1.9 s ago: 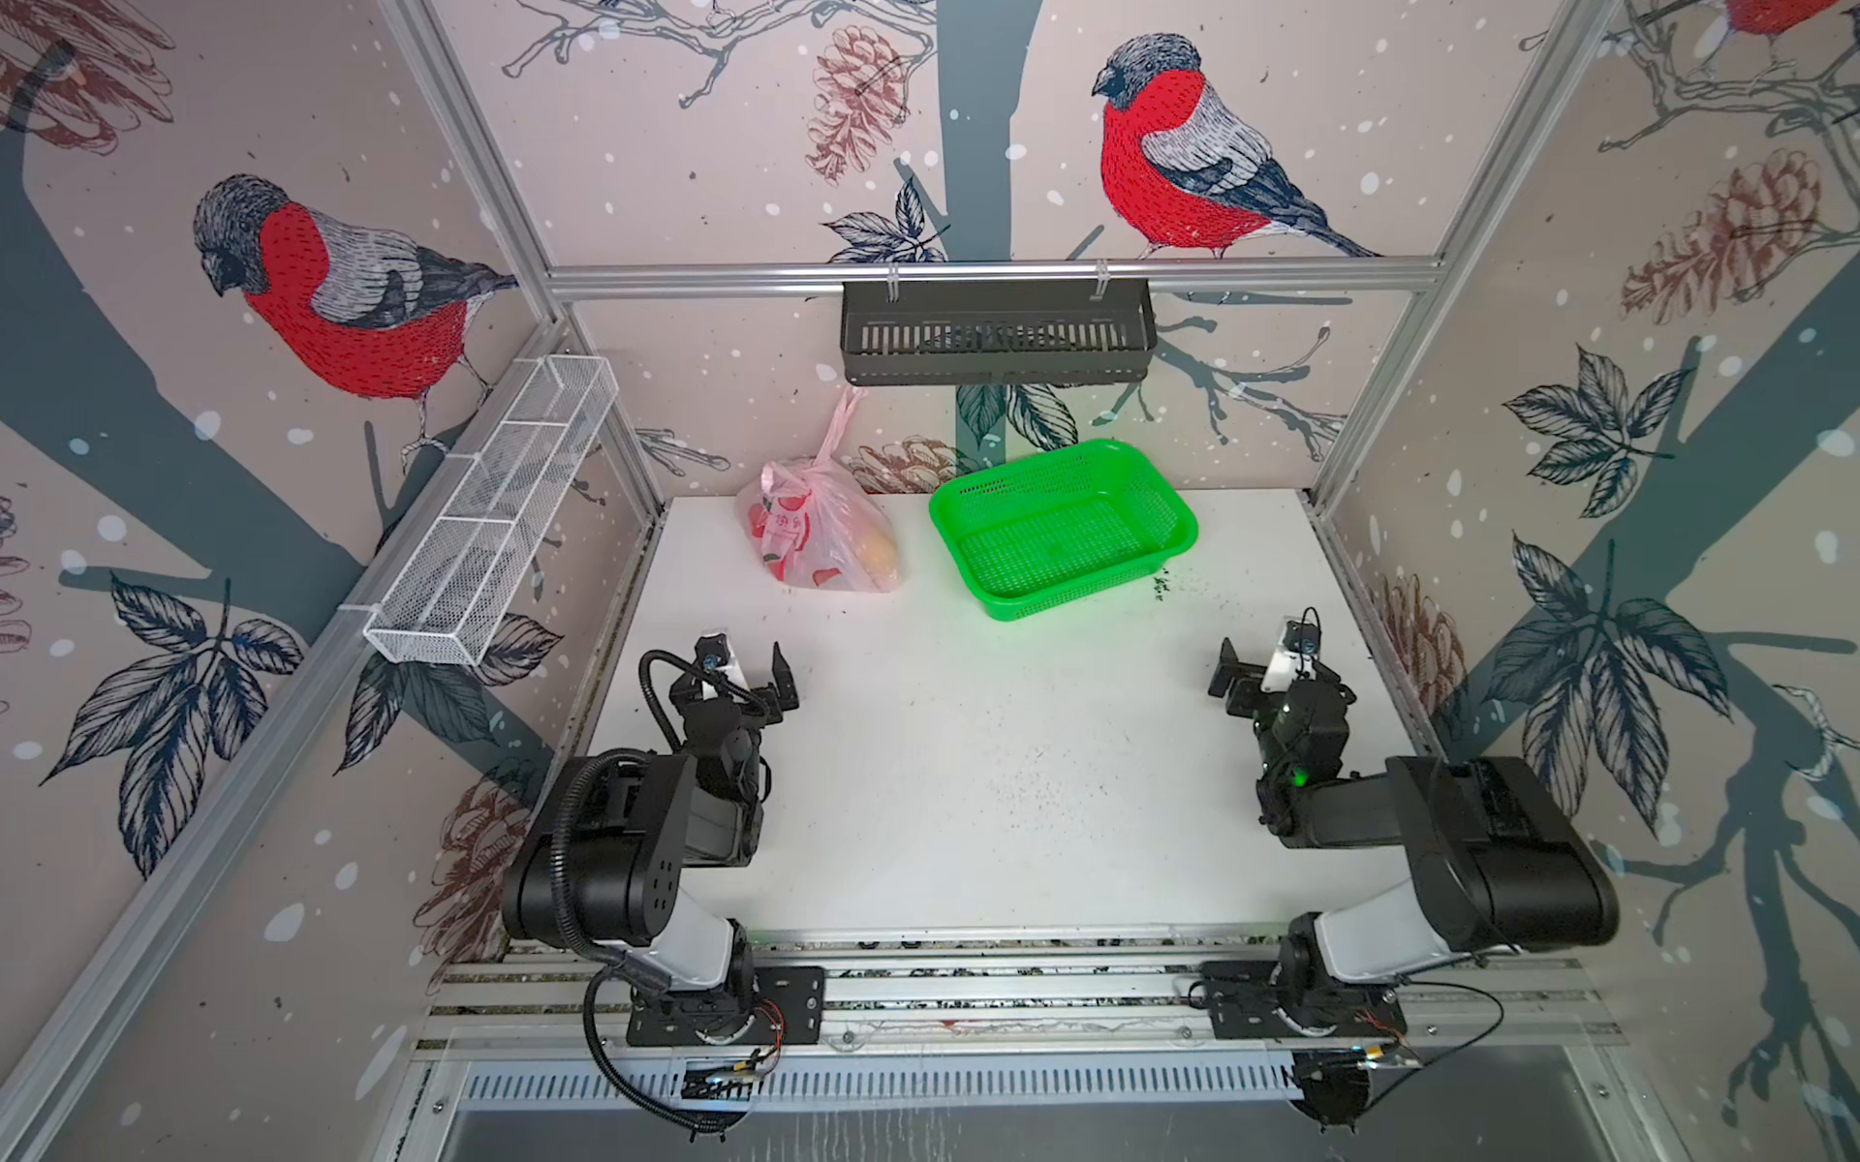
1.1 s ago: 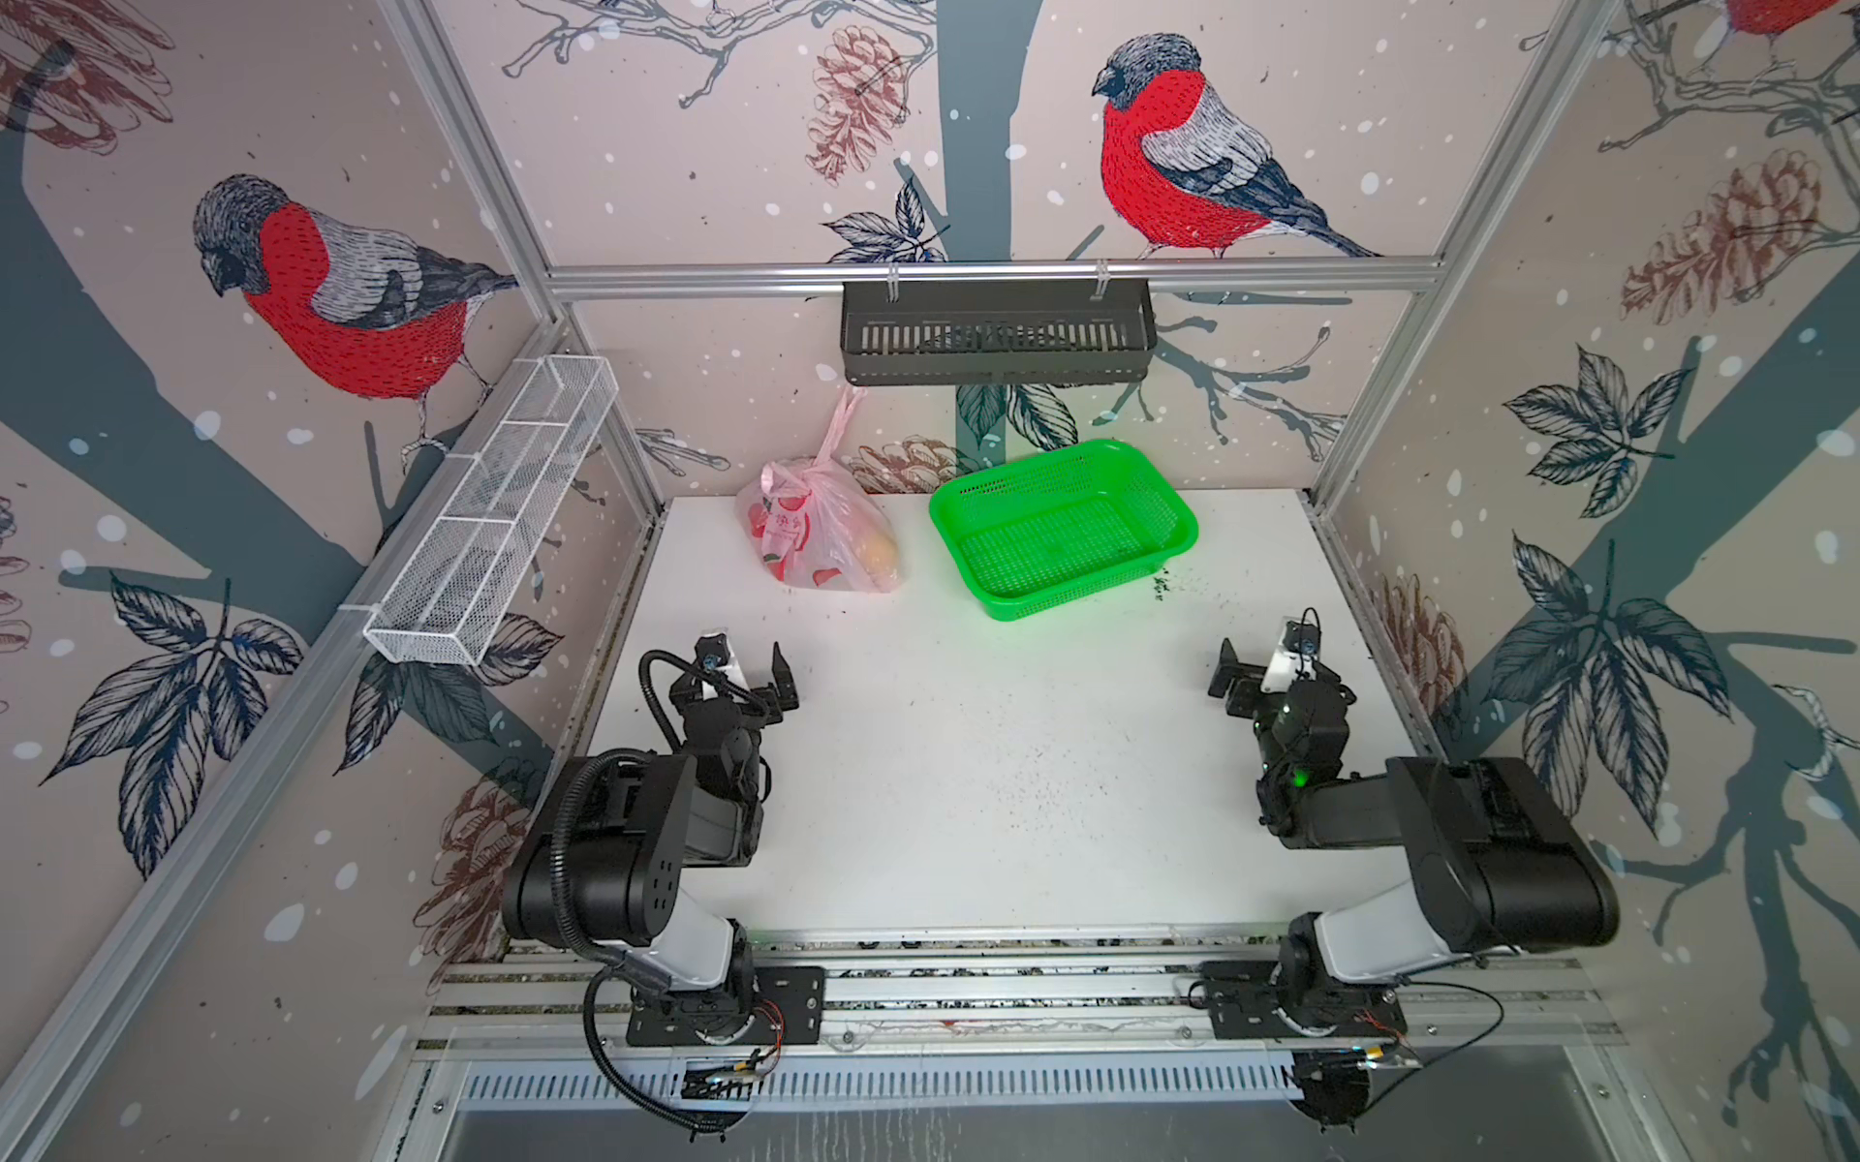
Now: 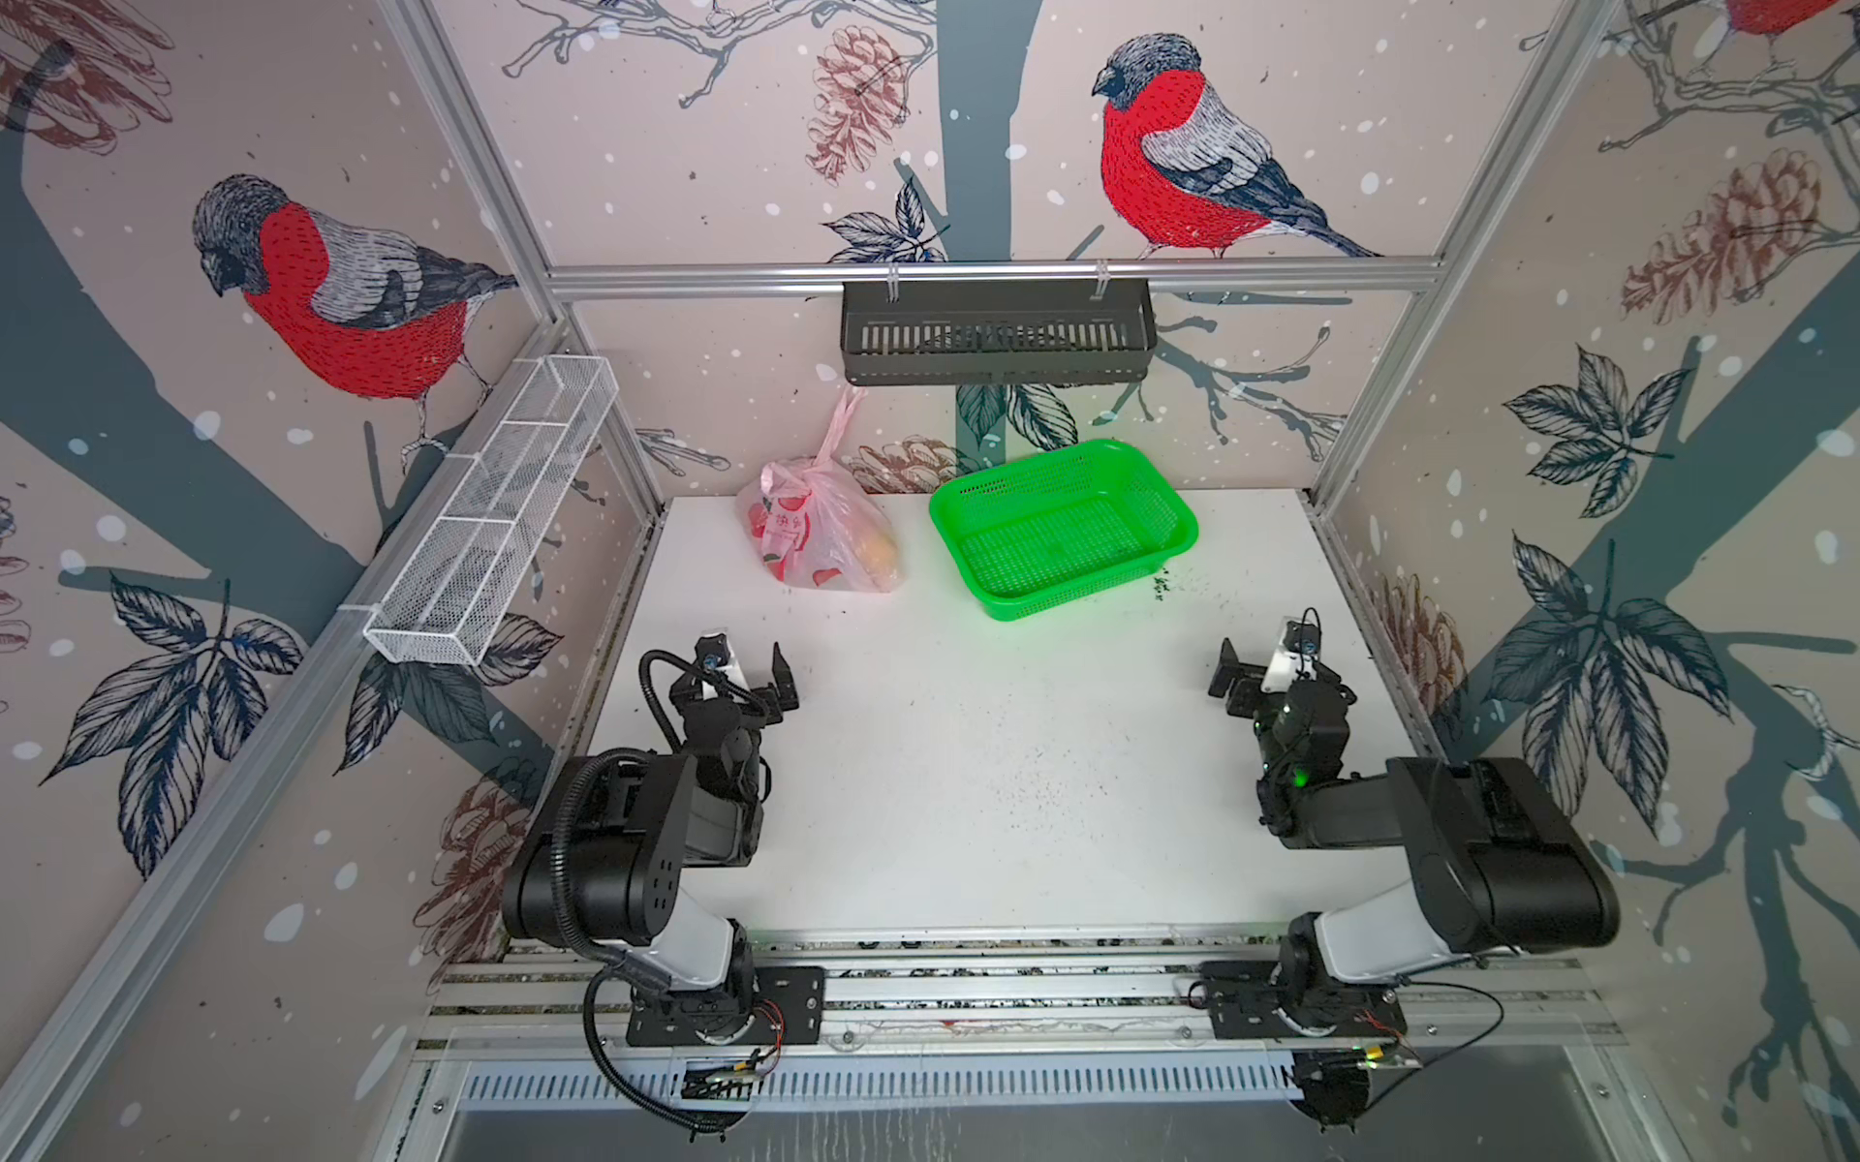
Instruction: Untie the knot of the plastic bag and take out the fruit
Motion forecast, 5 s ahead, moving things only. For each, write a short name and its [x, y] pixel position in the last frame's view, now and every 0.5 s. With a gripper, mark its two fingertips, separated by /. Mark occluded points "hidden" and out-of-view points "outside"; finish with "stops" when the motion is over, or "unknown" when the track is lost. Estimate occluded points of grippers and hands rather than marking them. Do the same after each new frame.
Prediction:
green plastic basket: [1064, 529] [1064, 529] [1064, 529] [1064, 529] [1070, 528] [1077, 527] [1081, 529] [1081, 529] [1087, 528] [1097, 526] [1106, 544]
left gripper: [706, 648]/[776, 645] [697, 616]/[773, 610] [805, 579]/[851, 593] [933, 549]/[945, 587] [986, 541]/[1003, 569] [985, 548]/[1002, 576] [986, 587]/[1001, 615] [1000, 608]/[1012, 633] [1007, 569]/[1018, 591] [1010, 563]/[1020, 581] [1006, 578]/[1015, 593]
right gripper: [1226, 636]/[1296, 639] [1232, 610]/[1305, 616] [1230, 633]/[1274, 615] [1221, 665]/[1232, 622] [1202, 674]/[1208, 631] stops

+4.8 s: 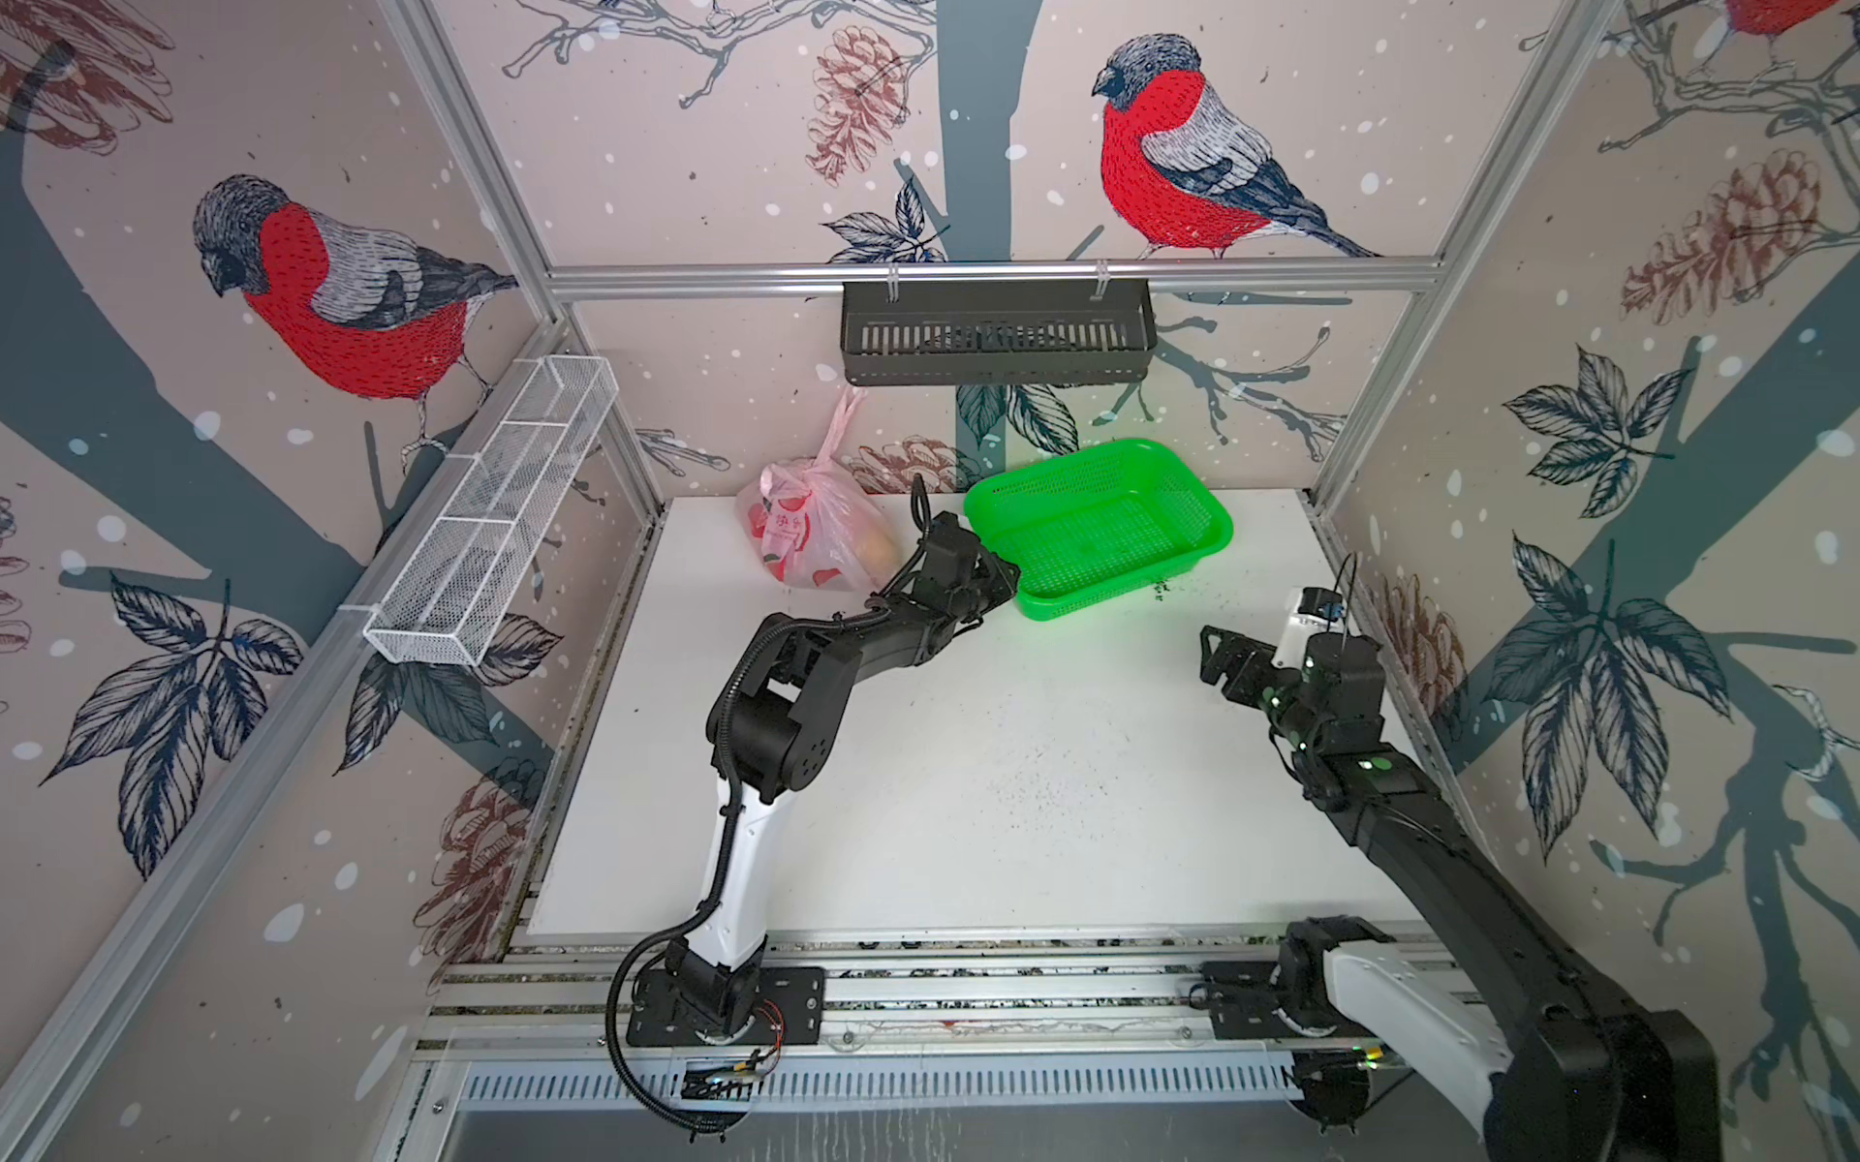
green plastic basket: [1099, 526] [1122, 581] [1099, 660] [1075, 706] [1075, 706] [1075, 706] [1074, 708] [1077, 706] [1083, 693] [1081, 685] [1081, 676]
left gripper: [1011, 566]/[1020, 581] [997, 601]/[1006, 616] [976, 697]/[985, 715] [941, 740]/[951, 763] [919, 651]/[929, 697] [1005, 590]/[991, 634] [1025, 627]/[1006, 661] [1024, 672]/[1007, 705] [1034, 706]/[1018, 741] [1037, 703]/[1021, 738] [1030, 677]/[1015, 715]
right gripper: [1200, 674]/[1206, 627] [1200, 680]/[1203, 636] [1195, 695]/[1194, 646] [1163, 736]/[1157, 690] [1139, 796]/[1147, 755] [1138, 814]/[1146, 776] [1158, 765]/[1167, 729] [1149, 722]/[1162, 687] [1131, 683]/[1149, 647] [1127, 668]/[1142, 629] [1131, 668]/[1142, 626]

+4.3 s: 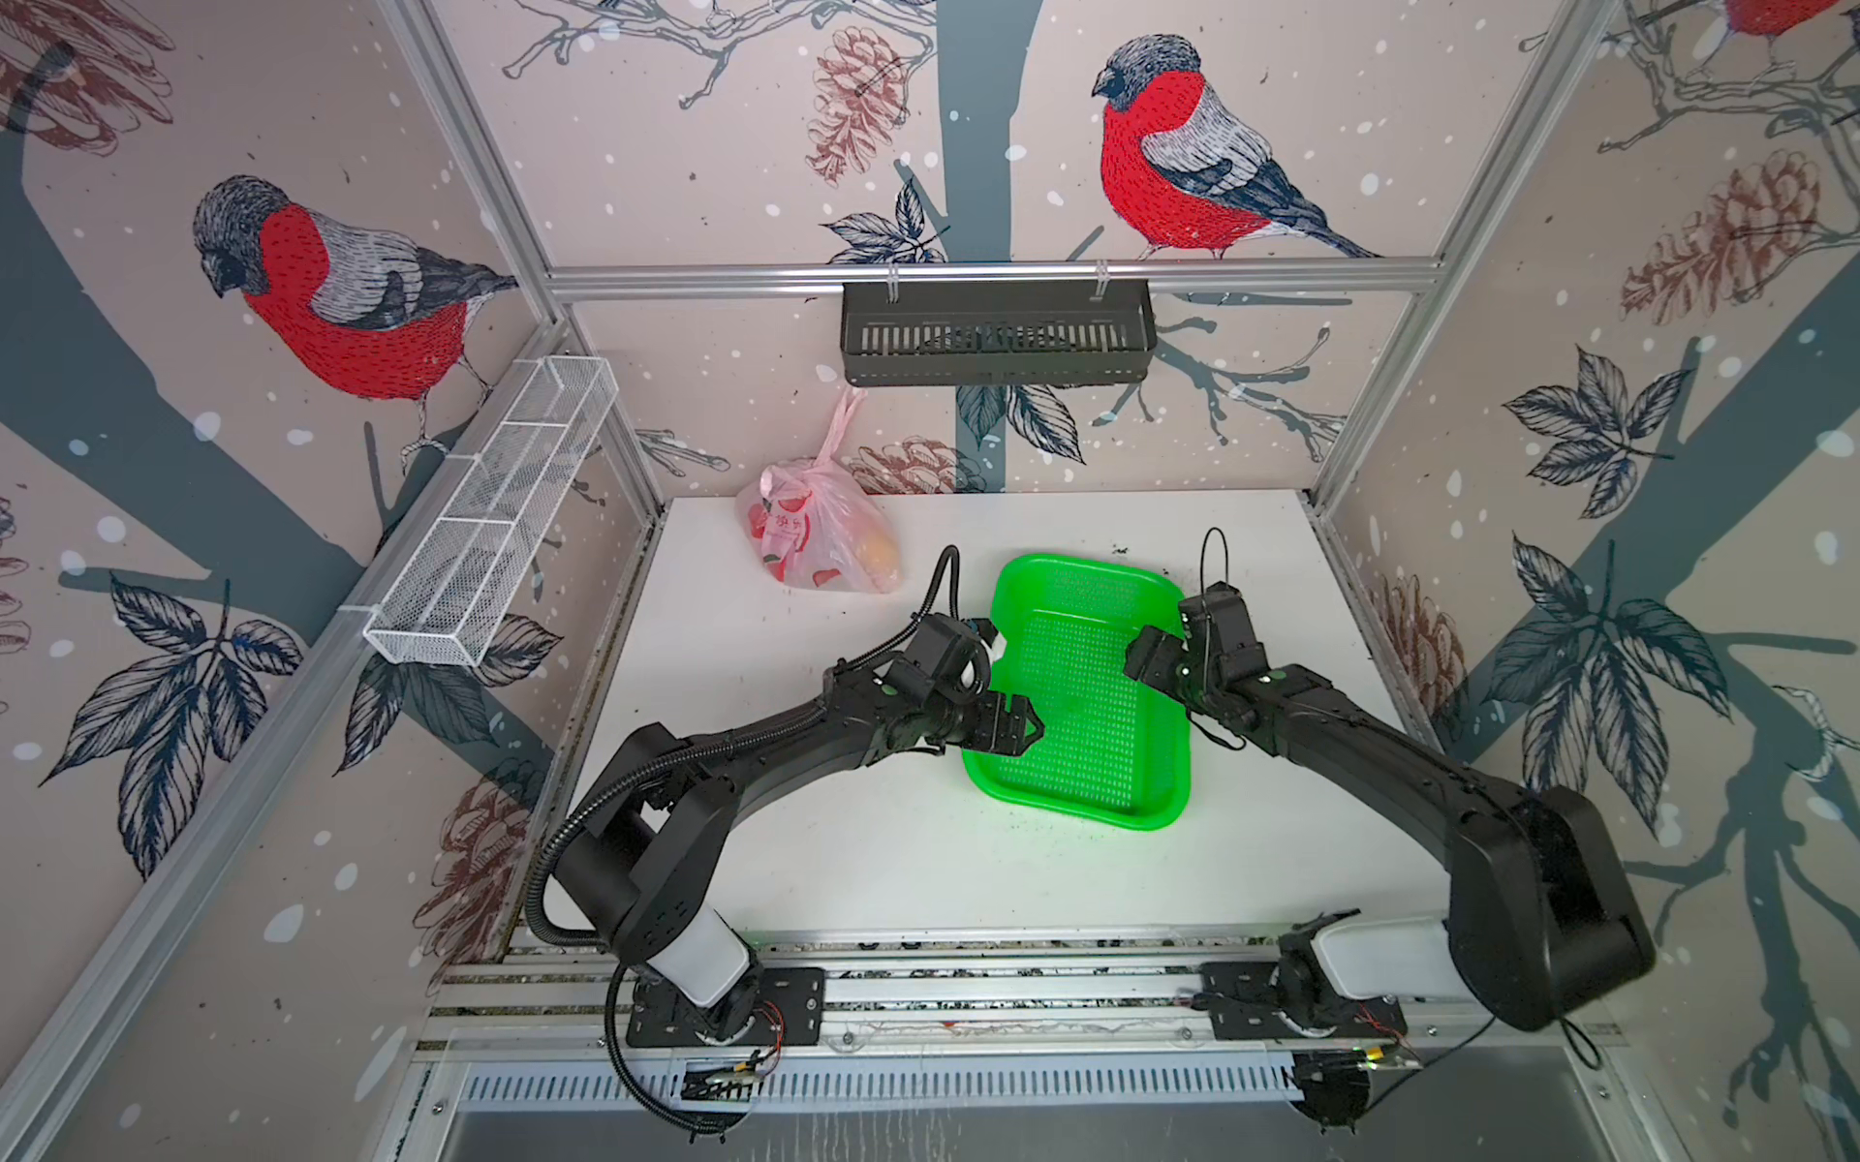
left gripper: [1040, 715]/[1023, 749] [1033, 689]/[1018, 726] [1026, 663]/[1013, 702] [1019, 643]/[1008, 684] [1029, 687]/[1020, 720] [1027, 716]/[1018, 745] [1024, 725]/[1015, 754] [973, 638]/[971, 672] [893, 546]/[903, 579] [832, 510]/[854, 528] [840, 522]/[862, 527]
right gripper: [1125, 668]/[1142, 630] [1129, 668]/[1142, 627] [1133, 668]/[1142, 624] [1141, 667]/[1148, 622] [1168, 670]/[1179, 624] [1181, 680]/[1195, 634] [1178, 680]/[1193, 634] [1177, 673]/[1190, 628] [1171, 664]/[1183, 619] [1157, 645]/[1171, 600] [1147, 627]/[1164, 583]

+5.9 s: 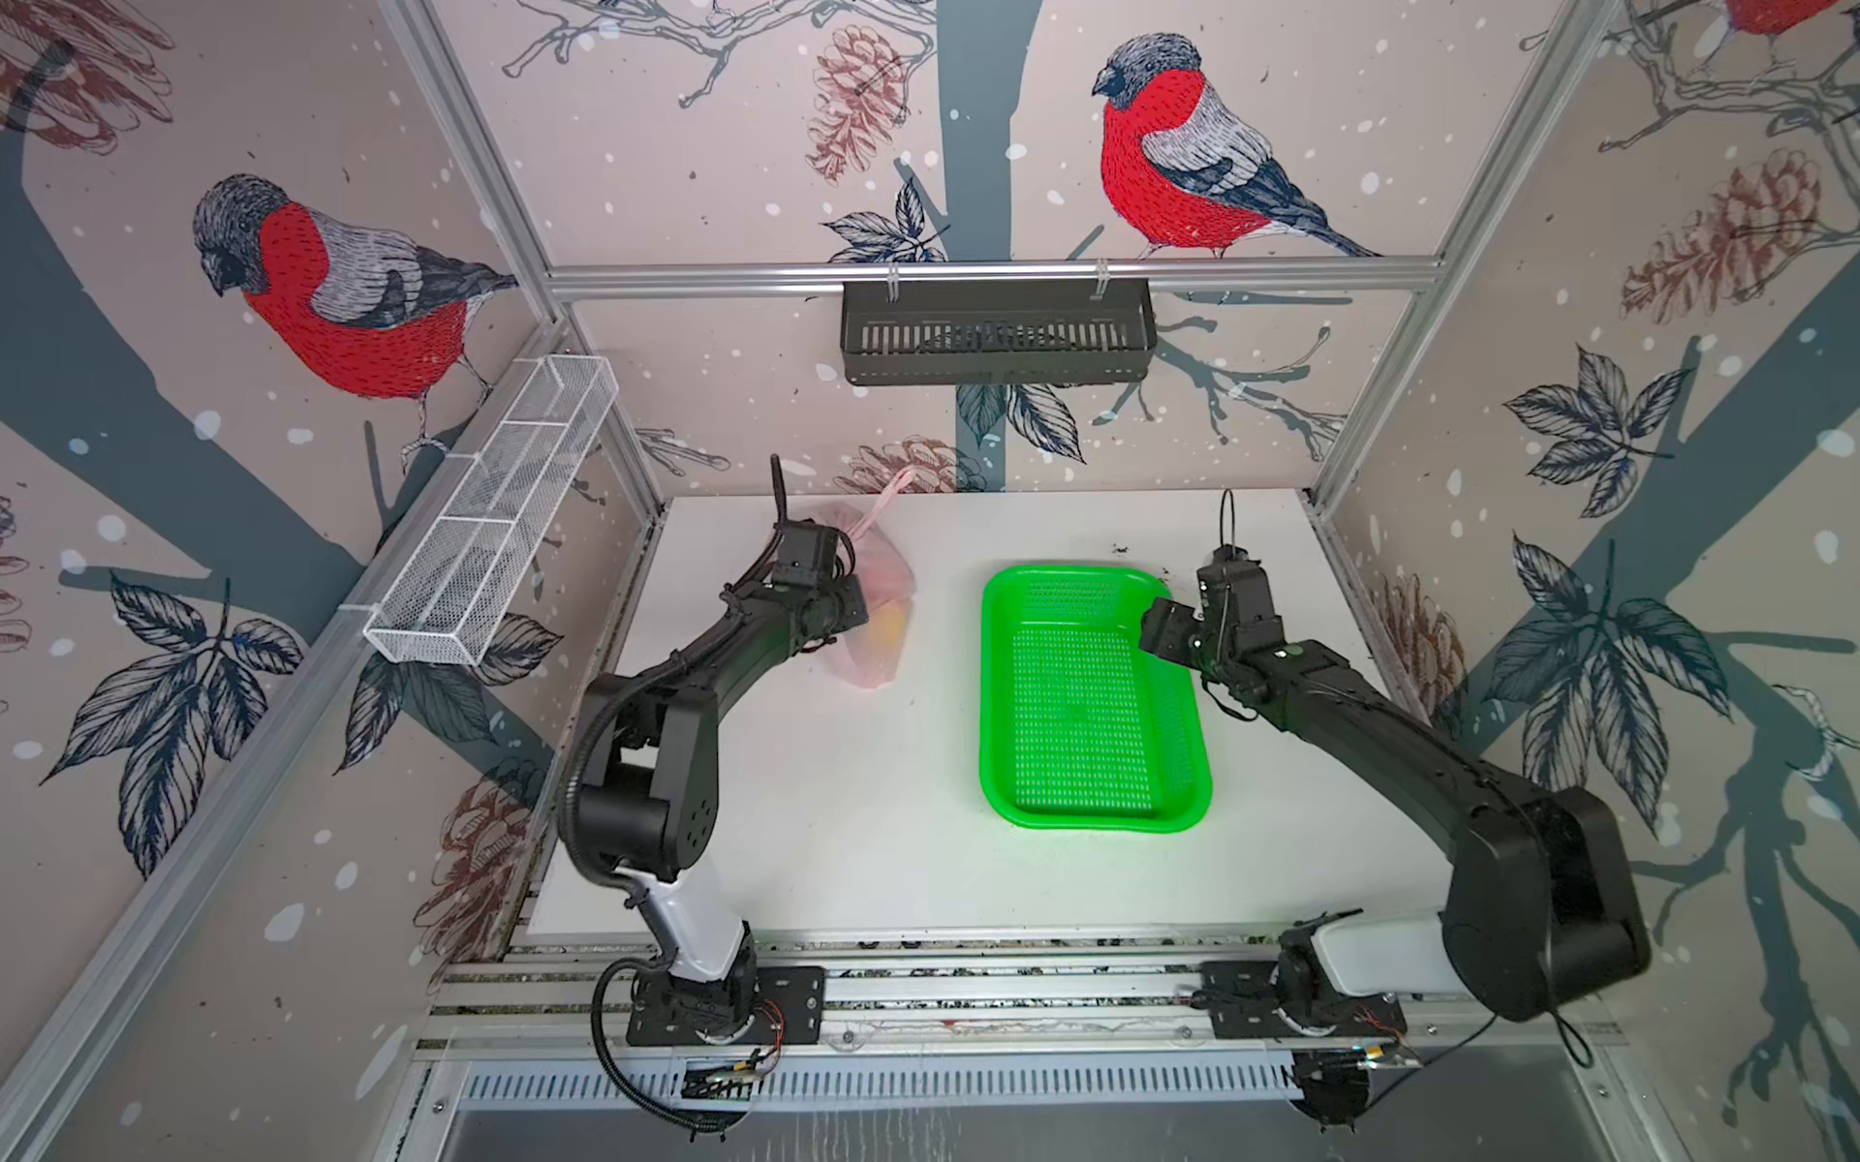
pink plastic bag of fruit: [852, 596] [881, 692] [886, 720] [884, 723] [880, 726] [876, 725] [863, 721] stops
left gripper: [846, 607]/[860, 616] [860, 724]/[873, 739] [859, 698]/[867, 729] [871, 623]/[876, 664] [885, 592]/[889, 627] [874, 619]/[880, 642] [825, 623]/[831, 641] [776, 627]/[782, 643] stops
right gripper: [1142, 645]/[1157, 601] [1083, 658]/[1087, 613] [1010, 695]/[1006, 645] [936, 739]/[925, 689] [883, 762]/[869, 718] [886, 754]/[875, 718] [910, 741]/[902, 719] [927, 735]/[918, 715] [905, 734]/[890, 701] [867, 747]/[843, 707] [862, 751]/[842, 719]

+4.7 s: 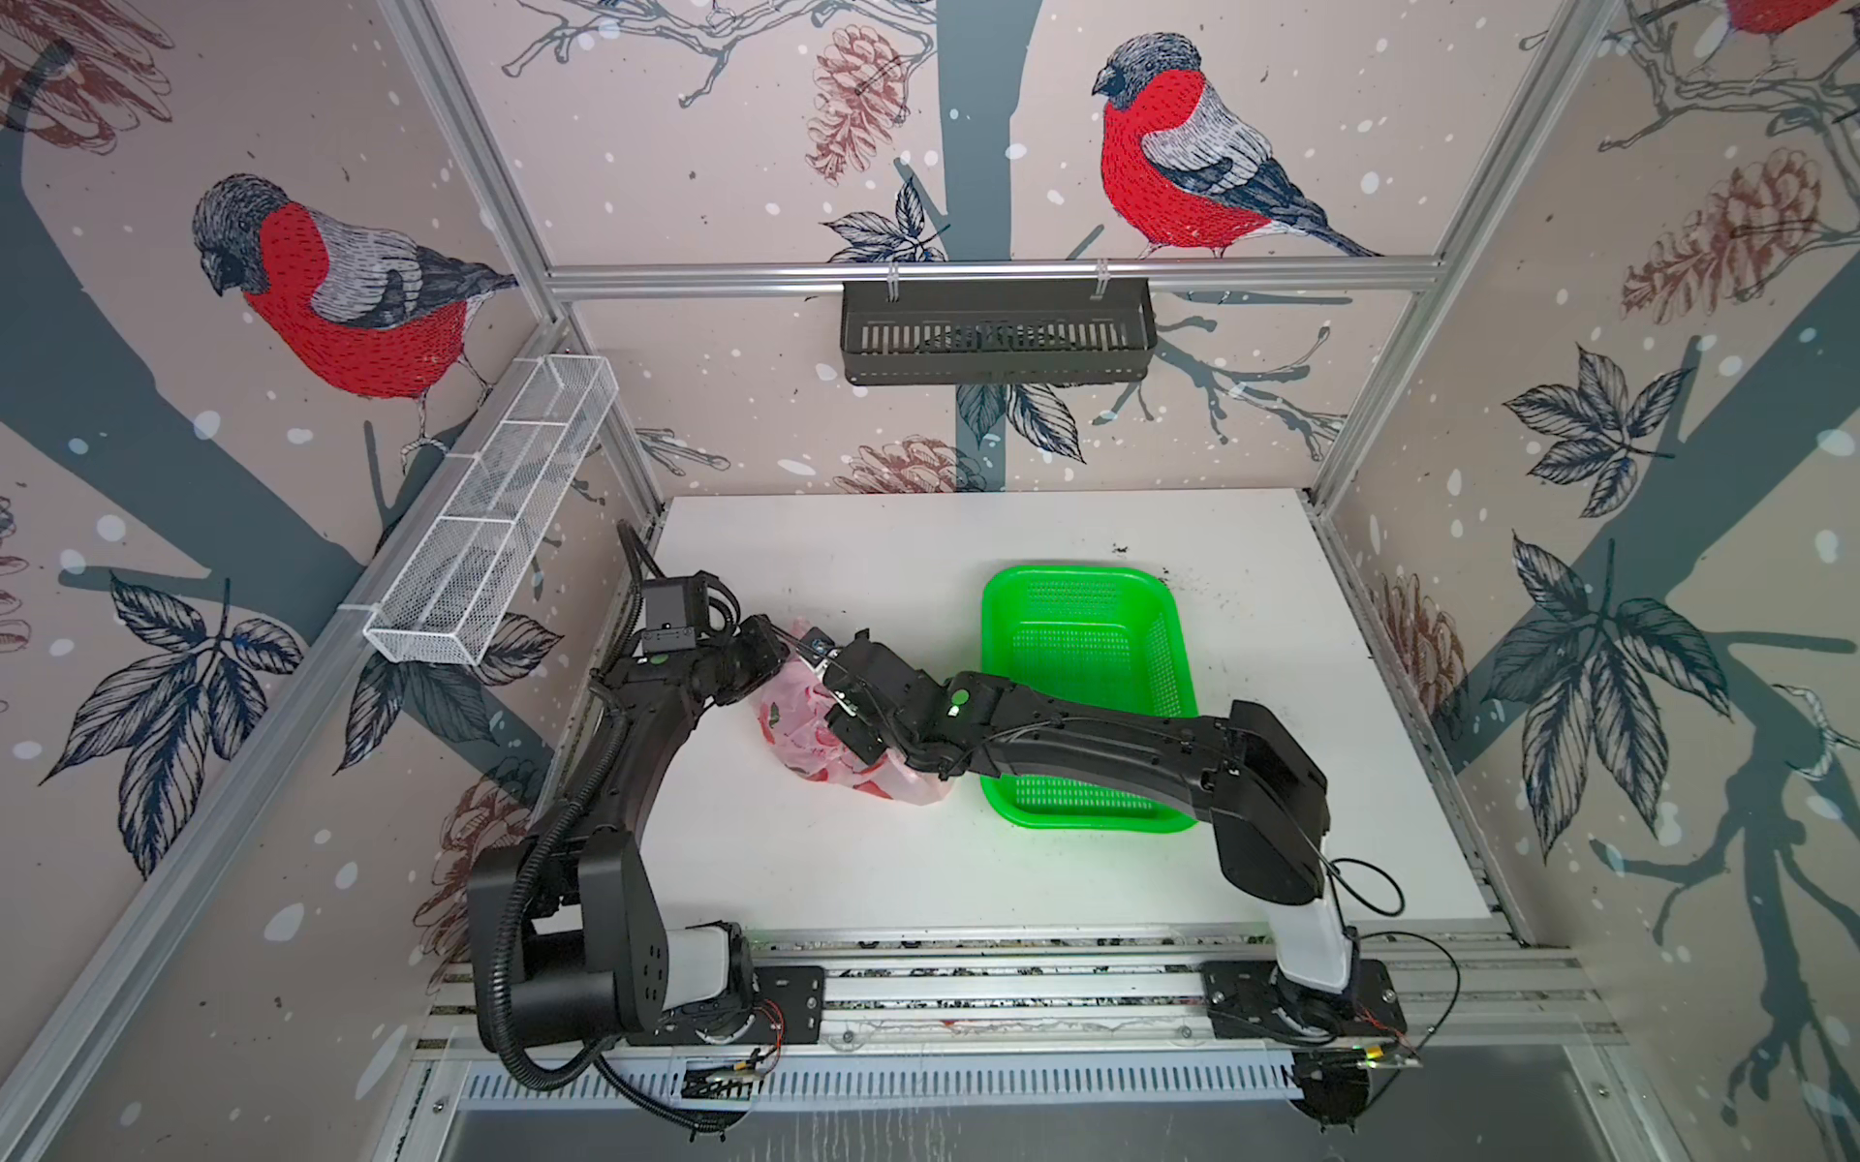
left gripper: [782, 639]/[788, 654] [768, 634]/[775, 649] [746, 641]/[754, 659] [741, 644]/[751, 668] [764, 643]/[776, 676] [789, 643]/[803, 684] [844, 653]/[847, 704] [850, 649]/[850, 693] [824, 630]/[827, 672] [800, 619]/[806, 642] [771, 625]/[779, 642]
right gripper: [854, 755]/[828, 718] [875, 741]/[858, 712] [908, 717]/[896, 694] [927, 699]/[918, 678] [927, 689]/[918, 667] [927, 679]/[918, 656] [926, 674]/[917, 651] [921, 677]/[913, 654] [925, 676]/[916, 653] [930, 664]/[921, 641] [930, 648]/[921, 624]

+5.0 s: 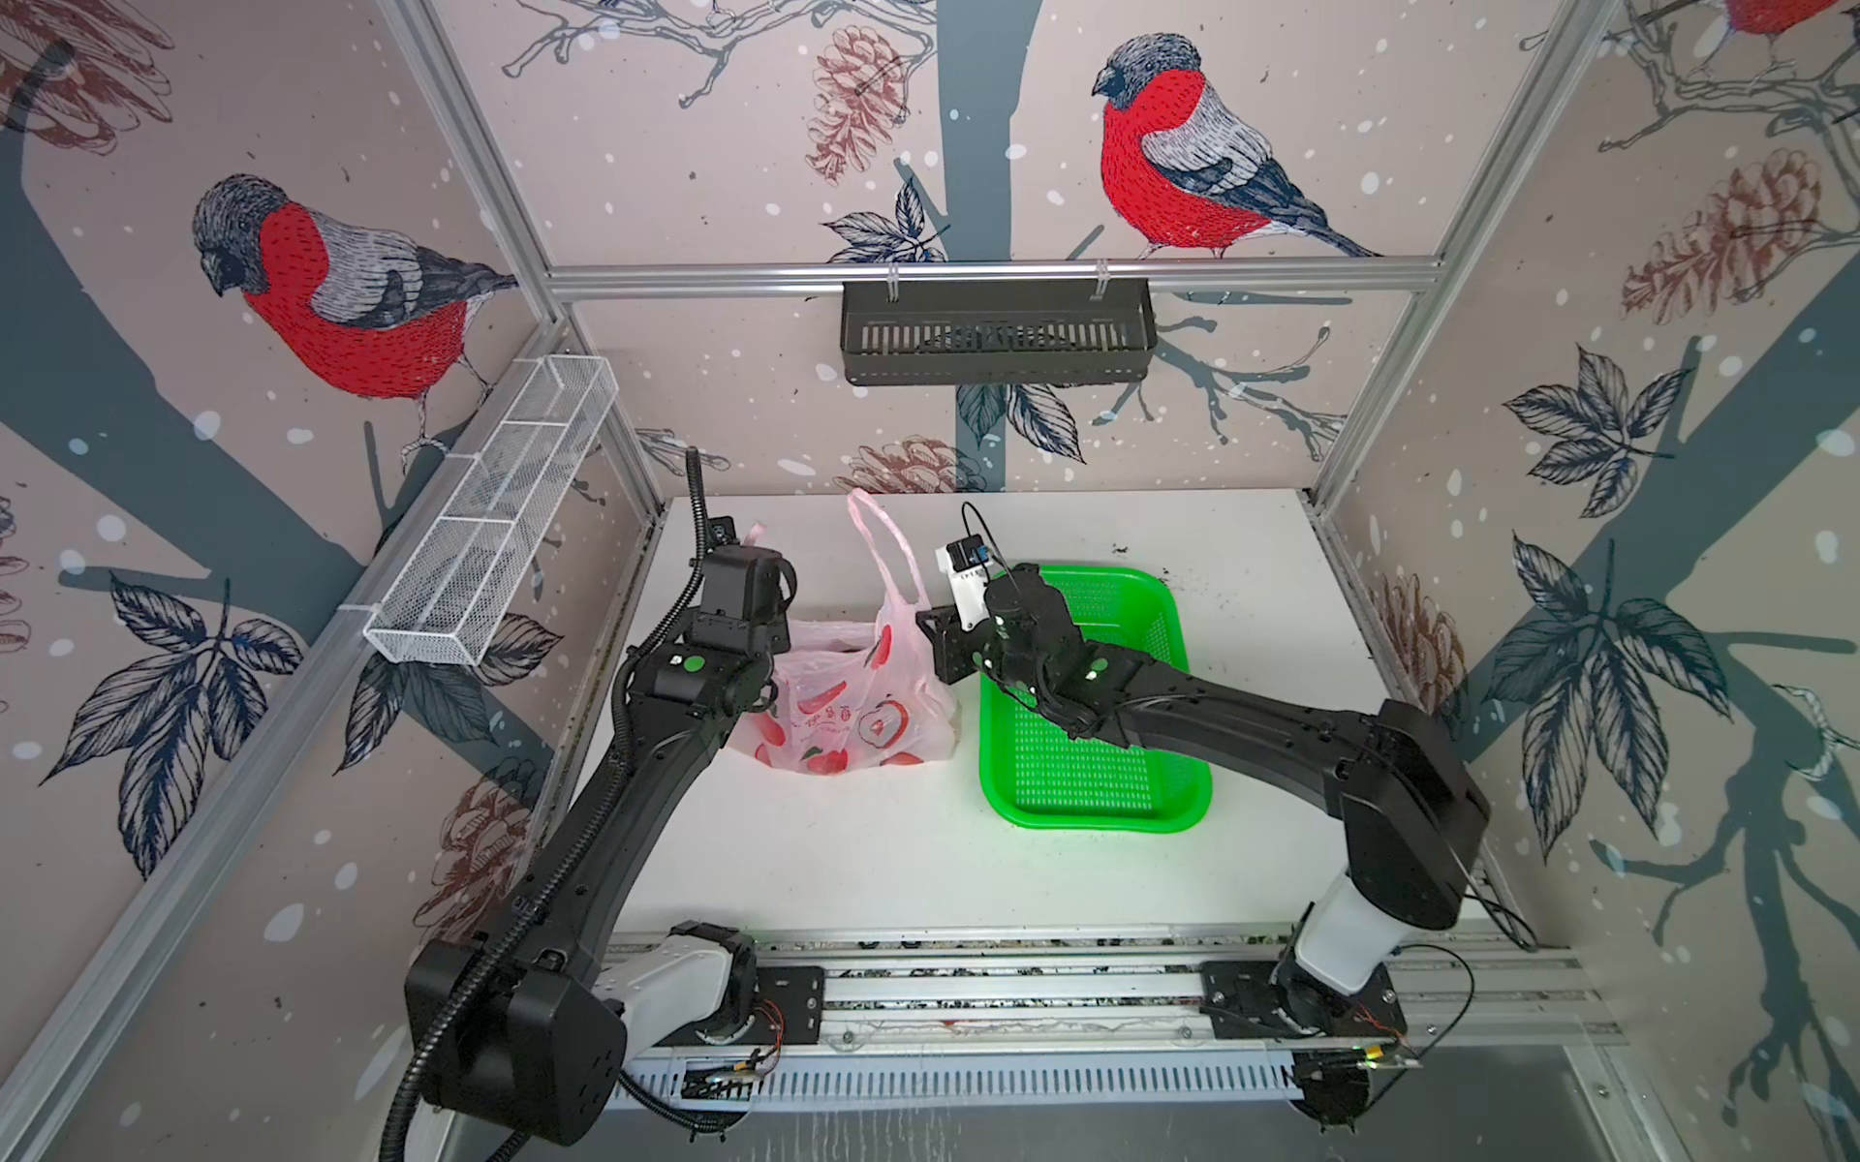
pink plastic bag of fruit: [843, 688] [841, 690] [842, 693] [843, 694] [845, 694] [846, 694] [847, 693] [845, 682] [843, 651] [841, 640] [835, 656]
left gripper: [770, 625]/[779, 642] [774, 628]/[783, 646] [778, 640]/[786, 658] [779, 645]/[788, 662] [783, 645]/[791, 662] [785, 645]/[793, 662] [786, 641]/[795, 659] [781, 616]/[790, 633] [770, 567]/[778, 585] [766, 570]/[775, 587] [769, 641]/[778, 658]
right gripper: [933, 648]/[924, 625] [896, 657]/[884, 632] [864, 686]/[850, 662] [833, 694]/[818, 671] [842, 672]/[828, 648] [847, 653]/[832, 629] [855, 645]/[842, 623] [891, 634]/[880, 614] [901, 590]/[892, 570] [901, 590]/[893, 570] [915, 664]/[906, 642]

